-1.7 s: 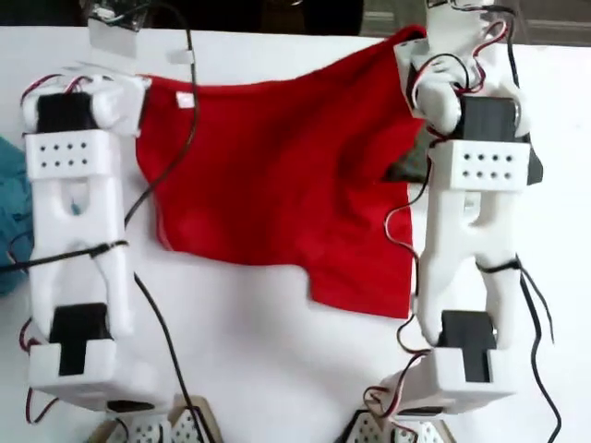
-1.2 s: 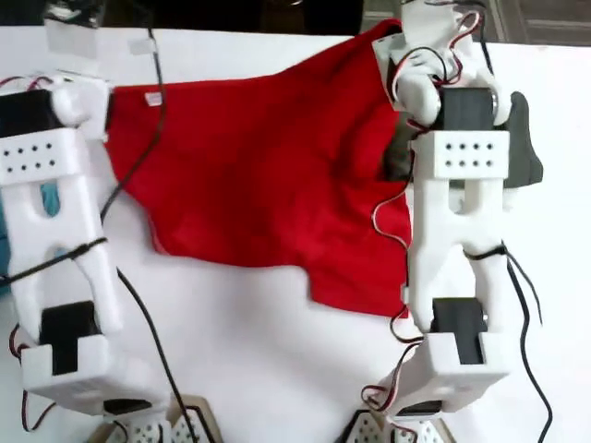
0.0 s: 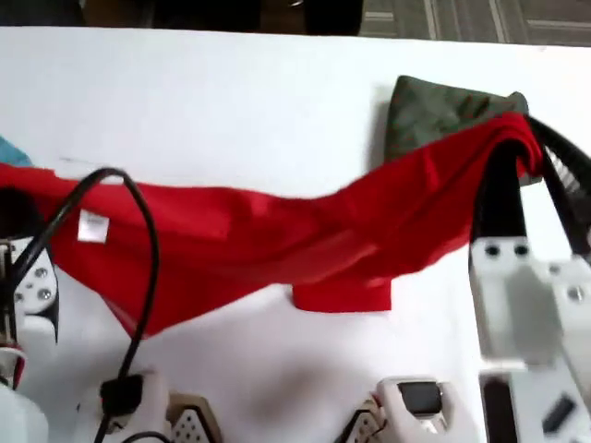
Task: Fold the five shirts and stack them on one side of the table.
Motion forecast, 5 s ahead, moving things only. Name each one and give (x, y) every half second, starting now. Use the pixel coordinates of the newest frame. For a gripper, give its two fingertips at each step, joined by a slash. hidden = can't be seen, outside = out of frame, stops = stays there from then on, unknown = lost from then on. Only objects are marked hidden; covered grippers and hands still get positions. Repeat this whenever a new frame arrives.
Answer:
red shirt: (270, 230) (269, 246) (268, 263) (282, 306) (282, 301) (287, 246) (251, 206) (248, 206) (250, 215) (254, 227) (263, 241)
left gripper: (2, 183)/(11, 181) (1, 203)/(8, 200) (0, 223)/(5, 219) (0, 229)/(5, 225) (3, 253)/(14, 250) (2, 199)/(13, 197) (37, 139)/(46, 137) (81, 133)/(89, 131) (96, 153)/(104, 152) (99, 171)/(106, 171) (104, 216)/(111, 218)
right gripper: (511, 128)/(525, 118) (517, 158)/(533, 147) (524, 188)/(540, 176) (582, 263)/(589, 254) (582, 263)/(589, 254) (530, 88)/(547, 75) (383, 28)/(397, 23) (341, 48)/(350, 45) (339, 86)/(347, 84) (364, 110)/(372, 109) (381, 157)/(388, 154)

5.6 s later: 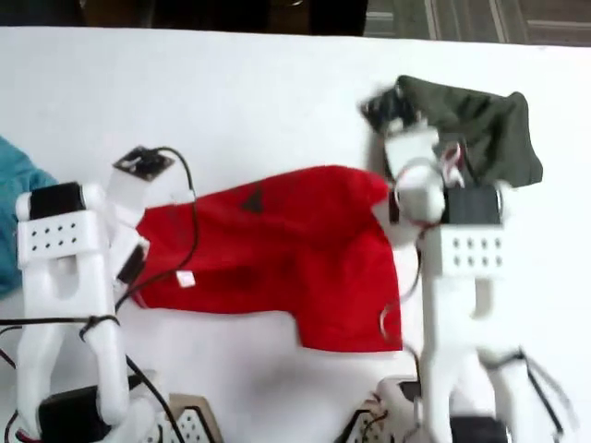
red shirt: (276, 257) (275, 260) (272, 262) (268, 263) (265, 262) (264, 262) (263, 263) (264, 257) stops
left gripper: (116, 285)/(123, 288) (116, 295)/(126, 300) (111, 288)/(127, 294) (102, 257)/(123, 262) (110, 229)/(134, 227) (109, 217)/(131, 213) (113, 215)/(126, 212) (103, 208)/(115, 204) (97, 205)/(114, 201) (98, 214)/(116, 211) (124, 256)/(145, 255)
right gripper: (398, 234)/(404, 231) (399, 290)/(406, 285) (399, 320)/(409, 312) (401, 312)/(417, 300) (356, 223)/(375, 212) (328, 208)/(344, 199) (335, 215)/(344, 210) (355, 199)/(363, 194) (359, 195)/(369, 190) (366, 201)/(382, 193) (357, 270)/(374, 261)

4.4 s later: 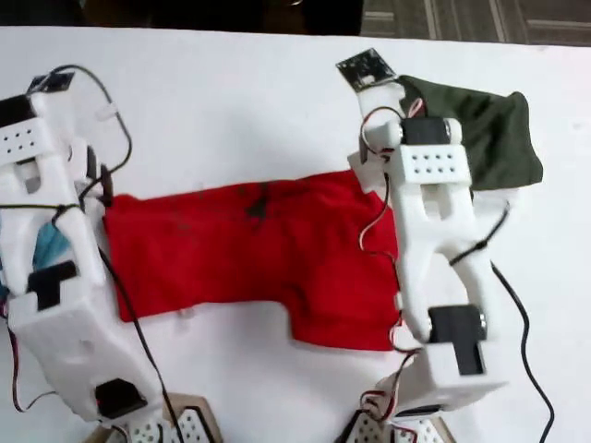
red shirt: (265, 254) (265, 254) (265, 254) (265, 254) (265, 254) (264, 254) (264, 254) (263, 253) (259, 249) (256, 244) (253, 241)
left gripper: (92, 206)/(110, 202) (119, 247)/(139, 246) (130, 268)/(151, 268) (131, 274)/(152, 274) (132, 280)/(152, 280) stops
right gripper: (368, 187)/(383, 180) (359, 257)/(376, 247) (352, 300)/(369, 289) (346, 325)/(362, 313) (341, 346)/(356, 333) (344, 348)/(356, 337) (347, 349)/(355, 341) (350, 344)/(355, 339) (354, 317)/(360, 311) (358, 289)/(364, 283) (359, 254)/(365, 249)

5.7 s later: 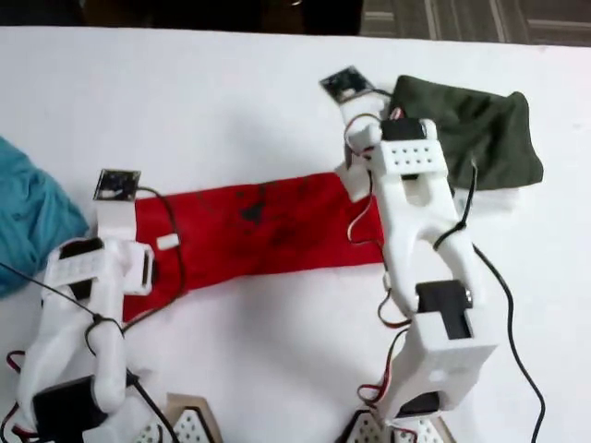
left gripper: (132, 280)/(152, 280) (132, 280)/(152, 280) (132, 280)/(152, 280) (132, 280)/(152, 280) (132, 280)/(152, 280) (132, 280)/(152, 280) (132, 280)/(152, 280) (132, 280)/(152, 280) (122, 263)/(142, 261) (113, 255)/(134, 248) (124, 258)/(145, 247)
right gripper: (352, 192)/(361, 186) (353, 238)/(367, 228) (322, 238)/(335, 227) (326, 222)/(339, 213) (360, 253)/(373, 244) (365, 270)/(378, 260) (332, 253)/(345, 243) (297, 234)/(310, 224) (325, 217)/(338, 207) (384, 218)/(399, 210) (414, 230)/(430, 224)

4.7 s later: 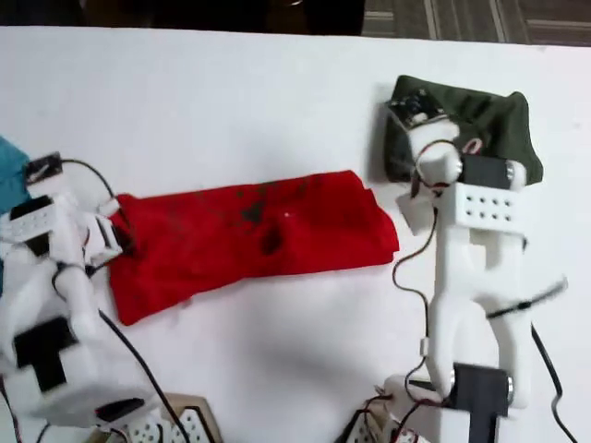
red shirt: (248, 237) (249, 236) (249, 236) (255, 235) (272, 233) (288, 231) (294, 229) (294, 229) (294, 230) (295, 233) (295, 235)
left gripper: (112, 258)/(132, 248) (133, 258)/(153, 246) (125, 256)/(138, 250) (149, 248)/(156, 246) (219, 228)/(226, 229) (289, 209)/(295, 212) (325, 202)/(338, 212) (280, 195)/(298, 203) (236, 215)/(254, 221) (311, 242)/(318, 246) (347, 245)/(354, 249)
right gripper: (408, 224)/(423, 217) (418, 234)/(434, 228) (435, 288)/(451, 286) (444, 325)/(460, 325) (441, 337)/(456, 337) (438, 348)/(453, 349) stops

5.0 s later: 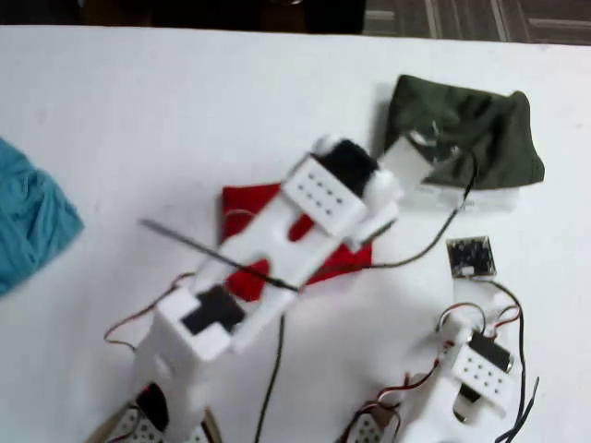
left gripper: (347, 245)/(354, 249) (331, 256)/(341, 264) (286, 221)/(300, 230) (236, 215)/(250, 221) (223, 225)/(236, 230) (222, 233)/(235, 238) stops
right gripper: (438, 351)/(452, 352) (447, 351)/(461, 354) (451, 327)/(465, 330) (363, 304)/(379, 297) (324, 271)/(340, 262) (317, 266)/(335, 256) (319, 274)/(337, 264) (322, 283)/(339, 273) (325, 292)/(340, 282) (324, 289)/(337, 281) (321, 284)/(332, 277)

